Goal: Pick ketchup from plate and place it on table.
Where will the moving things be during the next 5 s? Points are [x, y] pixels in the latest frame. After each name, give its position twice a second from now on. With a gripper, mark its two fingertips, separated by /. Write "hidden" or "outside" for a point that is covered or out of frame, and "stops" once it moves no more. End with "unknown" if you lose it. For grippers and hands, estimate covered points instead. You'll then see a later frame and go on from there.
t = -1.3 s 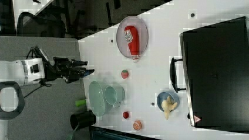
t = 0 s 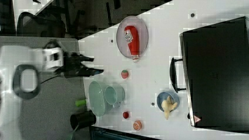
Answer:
red ketchup bottle: [132, 42] [132, 42] [132, 42] [132, 42] [131, 42] [122, 41] [113, 40] [116, 47] [128, 61] [140, 74] [147, 80]
black robot gripper: [103, 71]/[94, 60] [122, 60]/[115, 55] [134, 53]/[126, 52] [139, 50]/[130, 49] [141, 46]/[131, 46] [130, 46]/[120, 46] [119, 46]/[109, 45] [121, 54]/[111, 53] [132, 68]/[122, 66] [143, 81]/[133, 79] [145, 86]/[135, 83]

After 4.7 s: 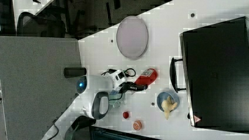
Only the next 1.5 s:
red ketchup bottle: [145, 80] [148, 80] [151, 81] [151, 81]
black robot gripper: [147, 87]/[137, 85] [144, 86]/[132, 82] [137, 85]/[125, 80] [93, 88]/[84, 75]

